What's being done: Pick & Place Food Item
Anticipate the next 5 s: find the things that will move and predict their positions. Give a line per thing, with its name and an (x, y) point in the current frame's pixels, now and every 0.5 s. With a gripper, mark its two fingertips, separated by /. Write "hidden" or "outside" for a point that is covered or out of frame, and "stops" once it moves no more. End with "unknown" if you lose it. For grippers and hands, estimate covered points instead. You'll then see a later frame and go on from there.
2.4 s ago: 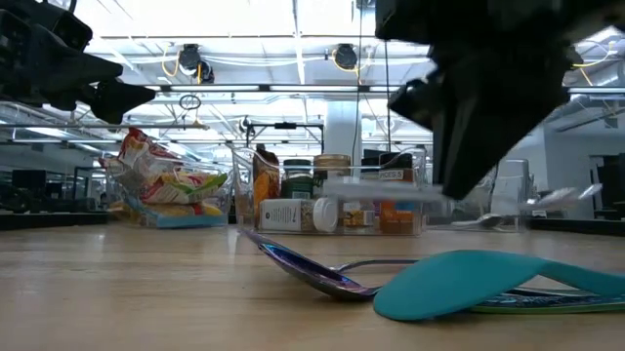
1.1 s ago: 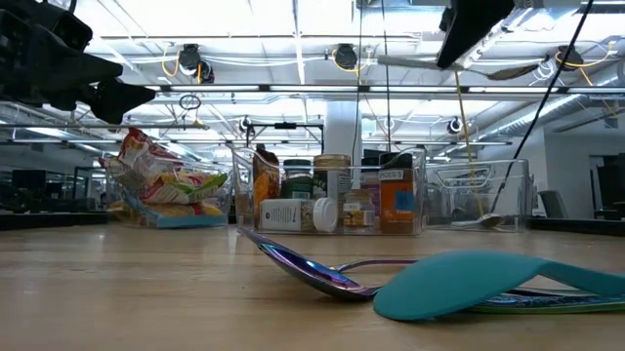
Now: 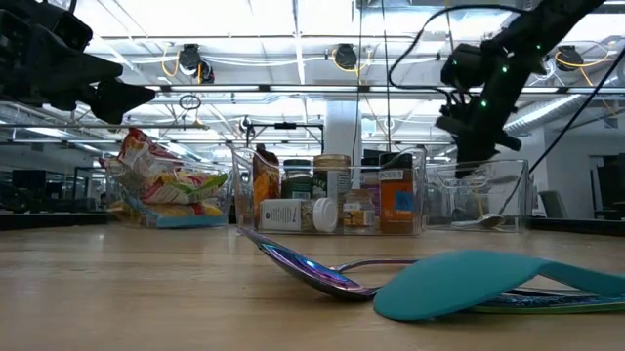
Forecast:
silver spoon: (473, 181) (474, 186) (475, 192) (478, 205) (473, 220) (473, 220) (473, 220) (473, 220) (473, 220) (473, 220) hidden
right gripper: (458, 176)/(463, 177) (467, 182)/(472, 183) (475, 189)/(480, 190) (476, 200)/(481, 202) (468, 191)/(481, 191) (444, 139)/(454, 142) (404, 73)/(408, 82) outside outside (366, 191)/(414, 192) (379, 255)/(417, 263)

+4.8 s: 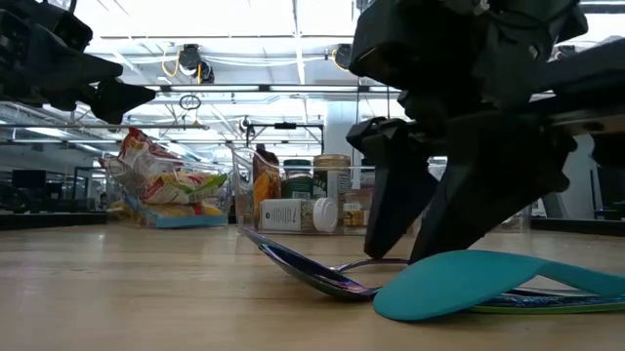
iridescent metal spoon: (391, 263) (400, 262) (410, 260) (407, 104) (436, 40) (471, 53) (469, 51) (443, 72) (453, 111) (480, 171) (491, 198)
right gripper: (374, 255)/(418, 263) (387, 255)/(415, 263) (399, 255)/(412, 262) (404, 109)/(418, 116) (432, 42)/(445, 50) (467, 55)/(479, 62) (460, 50)/(467, 54) (434, 67)/(438, 72) (443, 111)/(448, 114) (474, 170)/(479, 173) (483, 186)/(490, 190)

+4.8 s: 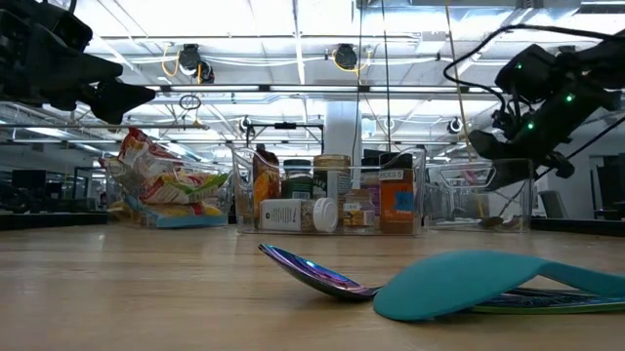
iridescent metal spoon: (491, 190) (490, 209) (483, 217) stops
iridescent metal spoon: (430, 285) (430, 285) (430, 285) (430, 285) (430, 285) (430, 285) (430, 285) (430, 285) (429, 282) (420, 271) (420, 269)
teal plastic spoon: (508, 284) (508, 284) (508, 284) (508, 284) (508, 284) (508, 284) (508, 284) (508, 284) (508, 277) (498, 254) (498, 253)
iridescent spoon with ornate handle: (586, 303) (586, 303) (586, 303) (586, 303) (586, 303) (586, 303) (586, 303) (586, 303) (580, 299) (559, 289) (559, 289)
right gripper: (485, 187)/(490, 190) (481, 184)/(490, 190) (445, 150)/(454, 158) (478, 69)/(500, 73) (498, 20)/(527, 21) outside outside (504, 203)/(601, 207) (515, 277)/(588, 300) (518, 283)/(555, 296) (517, 283)/(554, 295)

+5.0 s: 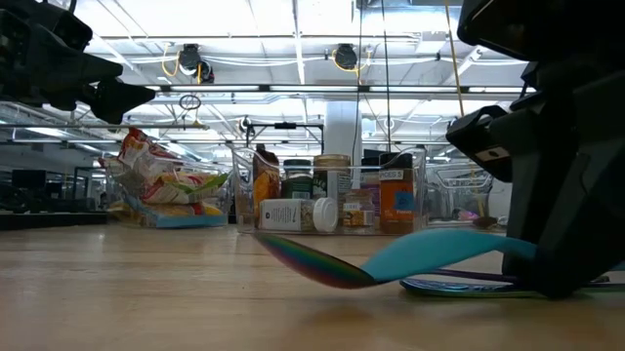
iridescent metal spoon: (420, 269) (426, 271) (500, 306) (546, 328) stops
teal plastic spoon: (498, 253) (504, 253) (505, 196) (509, 161) (531, 62) (576, 29) (475, 70) (456, 106) (467, 139) (478, 172) (481, 213)
right gripper: (517, 283)/(554, 295) (523, 283)/(561, 294) (530, 236)/(567, 242) (533, 201)/(564, 202) (540, 70)/(560, 79) (554, 15)/(573, 24) (450, 52)/(458, 63) (435, 92)/(440, 101) (448, 129)/(454, 136) (462, 166)/(468, 170) (461, 176)/(479, 178)

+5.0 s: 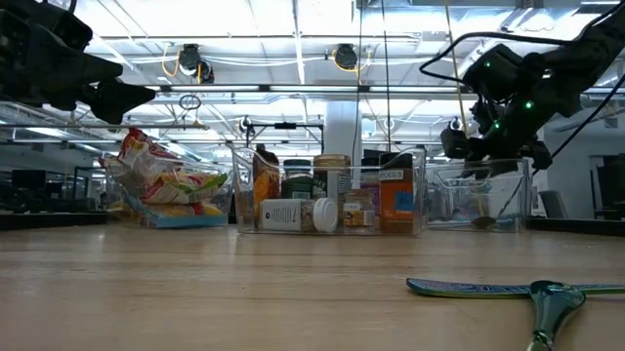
iridescent metal spoon: (547, 329) (547, 329) (547, 329) (547, 329) (547, 329) (422, 328) (384, 281) (424, 73) (528, 6) (532, 3) (473, 57)
right gripper: (461, 176)/(479, 178) (400, 108)/(408, 120) outside outside (447, 279)/(621, 297) (435, 324)/(494, 346) (414, 281)/(439, 295) (410, 92)/(426, 91) outside outside (429, 84)/(435, 89)

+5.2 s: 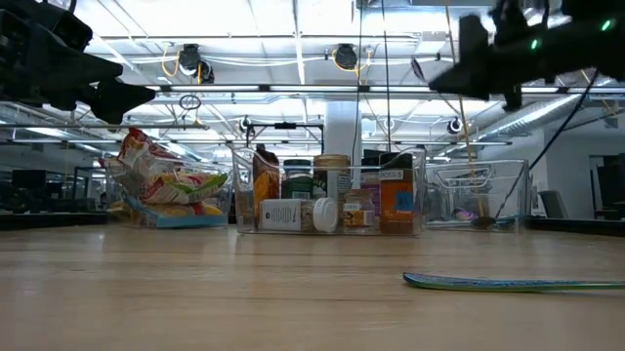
iridescent metal spoon: (439, 93) (471, 148) (473, 173) (475, 197) (477, 216) stops
iridescent spoon with ornate handle: (560, 285) (560, 285) (560, 285) (560, 285) (560, 285) (560, 285) (552, 254) (532, 178) (513, 102) (442, 41) (477, 152)
right gripper: (429, 84)/(435, 89) (468, 145)/(473, 149) outside outside outside outside (610, 248)/(613, 259) (575, 179)/(582, 189) (540, 110)/(551, 118) (437, 42)/(443, 48) (475, 150)/(479, 153)

